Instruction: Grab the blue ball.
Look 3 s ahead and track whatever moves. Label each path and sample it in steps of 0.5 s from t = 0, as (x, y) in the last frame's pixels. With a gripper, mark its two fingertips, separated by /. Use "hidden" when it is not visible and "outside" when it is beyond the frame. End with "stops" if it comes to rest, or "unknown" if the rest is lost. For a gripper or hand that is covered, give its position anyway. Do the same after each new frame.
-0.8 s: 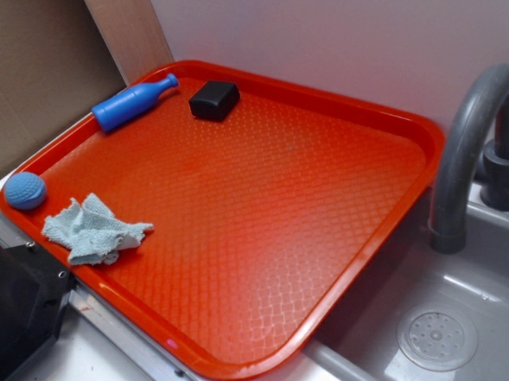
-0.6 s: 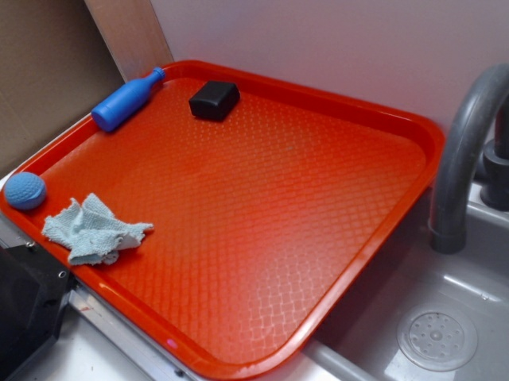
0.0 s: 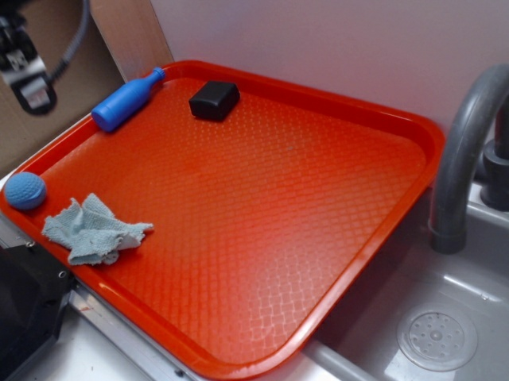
blue ball: (25, 191) (25, 191) (25, 191) (27, 193) (27, 154) (73, 92) (119, 31)
robot's right gripper: (25, 58)/(46, 86) (25, 132)/(39, 166) (9, 170)/(25, 202) (13, 185)/(27, 207) (21, 141)/(32, 160) (60, 28)/(86, 35) (107, 23)/(141, 26)

